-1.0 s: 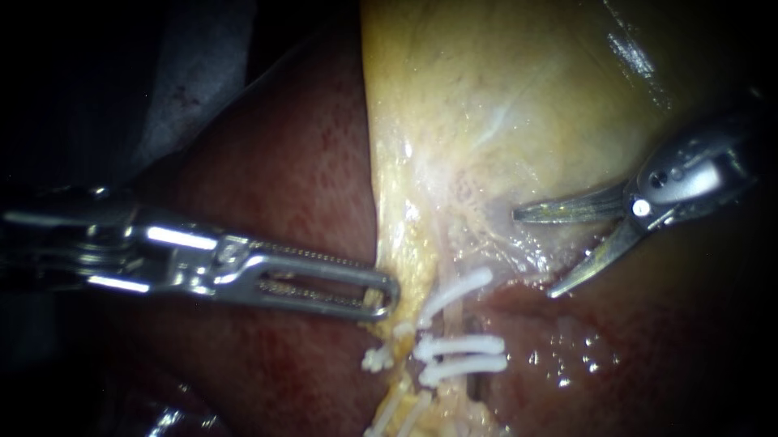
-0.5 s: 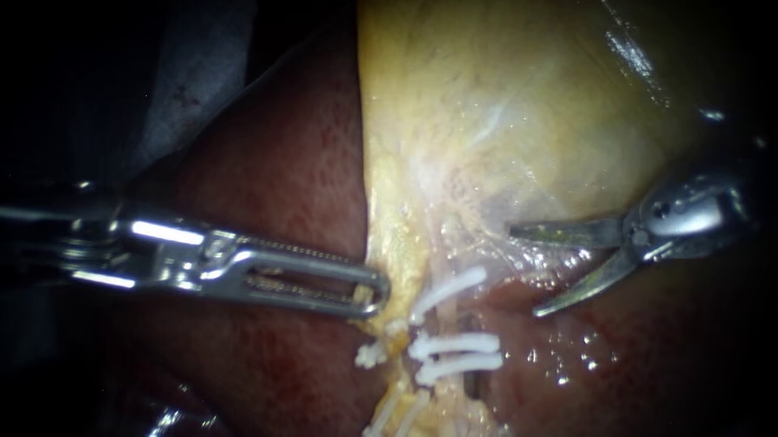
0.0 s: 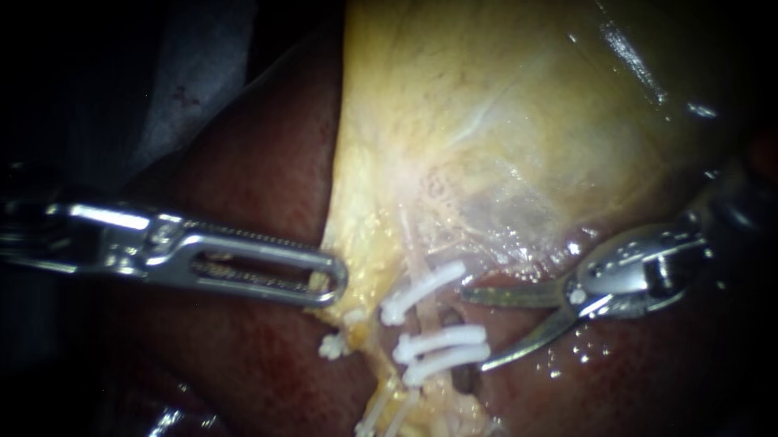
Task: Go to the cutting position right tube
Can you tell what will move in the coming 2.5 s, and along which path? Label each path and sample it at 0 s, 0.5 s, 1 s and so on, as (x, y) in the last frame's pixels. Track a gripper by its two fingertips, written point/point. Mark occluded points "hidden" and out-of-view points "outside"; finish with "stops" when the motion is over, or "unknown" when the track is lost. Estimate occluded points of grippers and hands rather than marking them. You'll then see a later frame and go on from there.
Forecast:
right gripper: (461, 294)/(479, 368) (430, 304)/(446, 375) (417, 303)/(420, 370) (411, 307)/(397, 370) (409, 305)/(393, 361) (409, 305)/(393, 353)

